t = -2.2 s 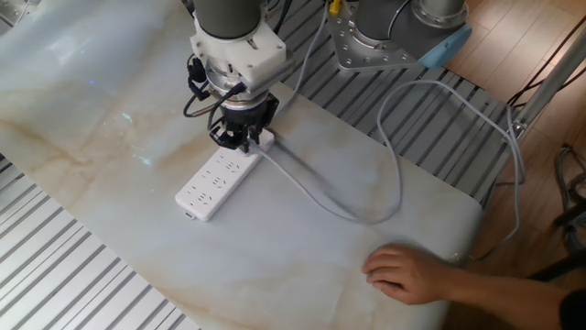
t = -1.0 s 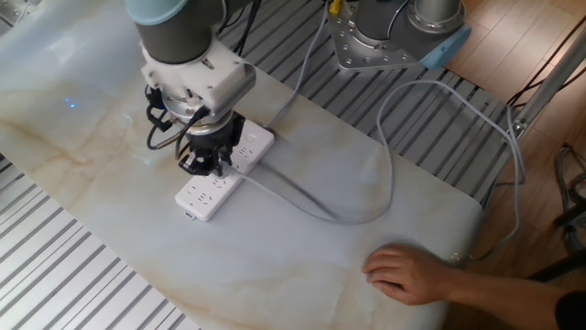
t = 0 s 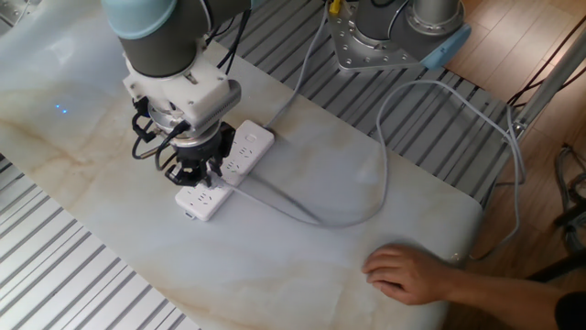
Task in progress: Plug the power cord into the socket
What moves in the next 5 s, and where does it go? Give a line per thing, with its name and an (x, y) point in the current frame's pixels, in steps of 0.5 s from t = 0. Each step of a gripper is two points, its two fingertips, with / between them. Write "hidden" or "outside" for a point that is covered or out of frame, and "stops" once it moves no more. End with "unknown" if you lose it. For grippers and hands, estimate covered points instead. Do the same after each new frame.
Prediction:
gray power plug: (212, 180) (209, 184) (207, 188) (206, 189) stops
gripper: (215, 177)/(215, 178) (210, 183)/(210, 183) (207, 187)/(207, 187) (206, 188)/(205, 189) (207, 190)/(206, 190) (207, 190)/(207, 190) (209, 188)/(208, 188) (209, 189)/(209, 189) (207, 191)/(207, 192) stops

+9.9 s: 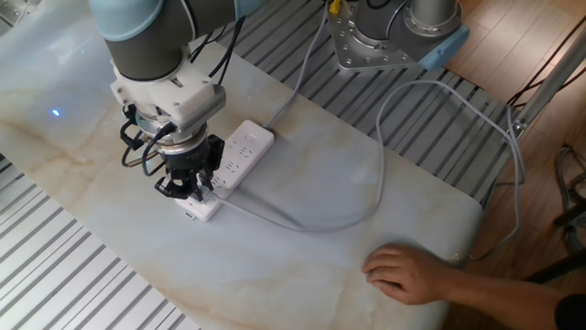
gripper: (201, 193)/(200, 193) (206, 194)/(205, 194) (213, 193)/(212, 194) (216, 195)/(216, 195) (217, 196)/(216, 196) (214, 196)/(214, 196) (212, 198)/(212, 199) (212, 180)/(197, 198) (203, 161)/(187, 178) (198, 130)/(180, 137) (203, 140)/(192, 137)

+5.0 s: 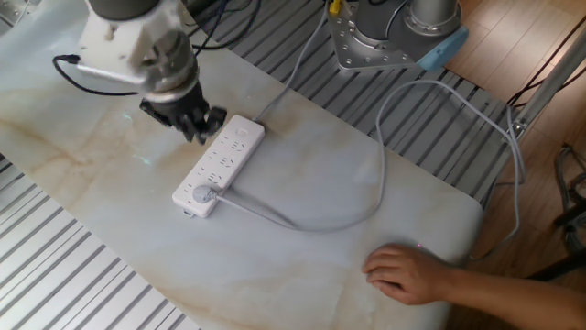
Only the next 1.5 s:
gripper: (204, 139)/(192, 136) (194, 159)/(188, 155) (187, 169)/(185, 168) (182, 179)/(182, 179)

